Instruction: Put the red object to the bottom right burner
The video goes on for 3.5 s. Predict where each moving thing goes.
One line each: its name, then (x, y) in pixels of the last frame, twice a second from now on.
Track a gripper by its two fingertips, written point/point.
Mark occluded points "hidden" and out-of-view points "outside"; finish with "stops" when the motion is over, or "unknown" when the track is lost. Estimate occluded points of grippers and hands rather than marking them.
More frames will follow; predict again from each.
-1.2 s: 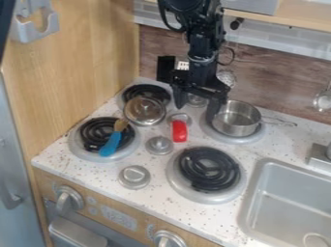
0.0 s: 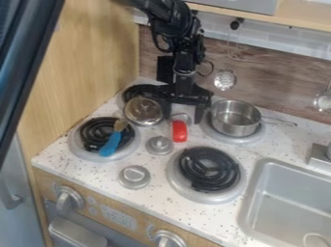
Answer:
red toy sushi: (179, 131) (179, 131) (178, 131) (186, 135) (195, 138) (204, 142) (205, 151) (205, 160)
black robot gripper: (167, 120)/(197, 123) (163, 125)/(193, 127) (158, 130)/(189, 132) (170, 134)/(197, 137) (181, 138)/(205, 143) (192, 142)/(214, 149) (193, 150)/(217, 159) (192, 157)/(218, 167)

